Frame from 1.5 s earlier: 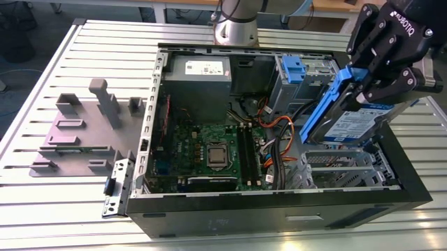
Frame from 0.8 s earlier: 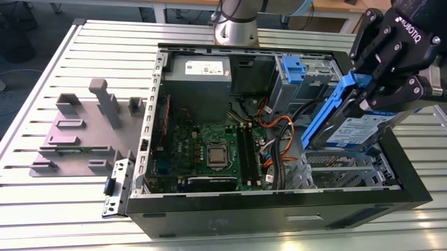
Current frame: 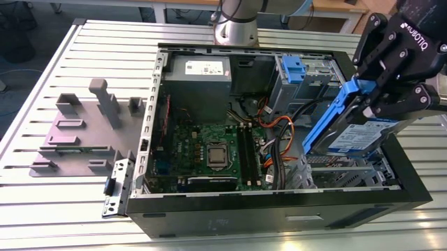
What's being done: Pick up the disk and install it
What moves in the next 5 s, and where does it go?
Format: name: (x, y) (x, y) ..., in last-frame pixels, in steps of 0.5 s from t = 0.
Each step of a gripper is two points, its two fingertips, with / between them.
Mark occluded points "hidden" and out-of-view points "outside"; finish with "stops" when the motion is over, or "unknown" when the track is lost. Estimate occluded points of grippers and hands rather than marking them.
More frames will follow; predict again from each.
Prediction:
hard disk in blue caddy: (363, 123) (357, 123) (351, 123) (344, 123) (341, 126) (342, 128) (344, 130) (348, 130) (351, 130) (354, 130) (358, 130)
gripper: (353, 103)/(359, 119) (348, 103)/(354, 119) (340, 103)/(346, 120) (334, 104)/(340, 120) (331, 106)/(336, 123) (332, 110)/(338, 127) (335, 110)/(341, 127) (338, 111)/(344, 128) (340, 111)/(347, 128) (343, 111)/(351, 128) (349, 111)/(356, 128)

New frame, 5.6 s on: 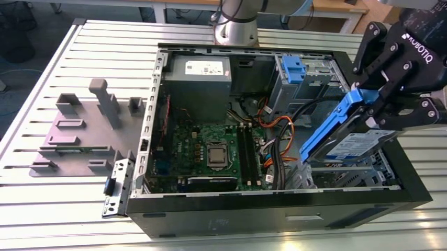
gripper: (354, 111)/(362, 128) (357, 111)/(365, 127) (356, 111)/(364, 127) (352, 110)/(360, 127) (352, 110)/(360, 126) (354, 108)/(362, 125) (358, 110)/(366, 127) (365, 111)/(374, 128) (366, 111)/(375, 128) (361, 111)/(370, 128) (361, 113)/(370, 131)

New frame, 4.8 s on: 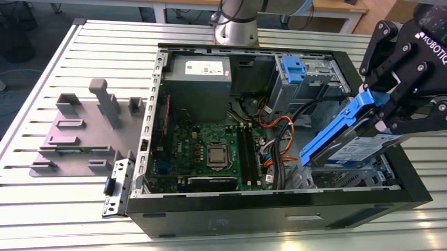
hard disk in blue caddy: (366, 133) (369, 135) (373, 136) (378, 136) (377, 134) (377, 133) (376, 131) (375, 129) (377, 130) stops
gripper: (360, 112)/(369, 130) (363, 115)/(372, 133) (367, 115)/(377, 133) (372, 115)/(382, 133) (372, 114)/(382, 132) (371, 112)/(381, 130) stops

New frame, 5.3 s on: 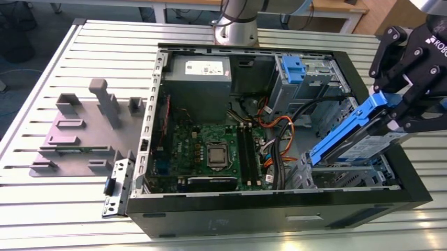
hard disk in blue caddy: (377, 133) (376, 134) (375, 134) (373, 134) (372, 135) (370, 137) (369, 139) (367, 142) stops

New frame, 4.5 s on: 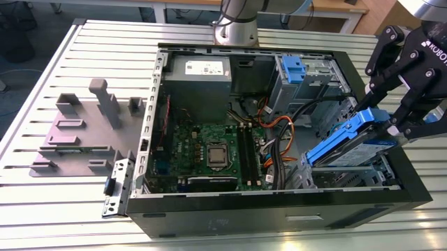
hard disk in blue caddy: (366, 143) (366, 142) (365, 142) (365, 142) (364, 142) (364, 141) (361, 141) (359, 141) (357, 141) (356, 142) (352, 146)
gripper: (367, 109)/(382, 134) (367, 109)/(382, 134) (368, 112)/(380, 132) (369, 114)/(378, 130) (368, 114)/(378, 130) (367, 113)/(377, 129) (364, 112)/(373, 129) (358, 112)/(367, 129) (354, 113)/(363, 129) stops

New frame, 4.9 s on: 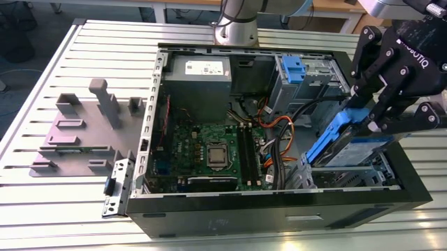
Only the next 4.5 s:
hard disk in blue caddy: (355, 143) (339, 159) (329, 168) stops
gripper: (353, 112)/(362, 129) (352, 110)/(364, 131) (352, 110)/(364, 131) (352, 111)/(364, 131) (356, 118)/(359, 124) (357, 121)/(358, 121) stops

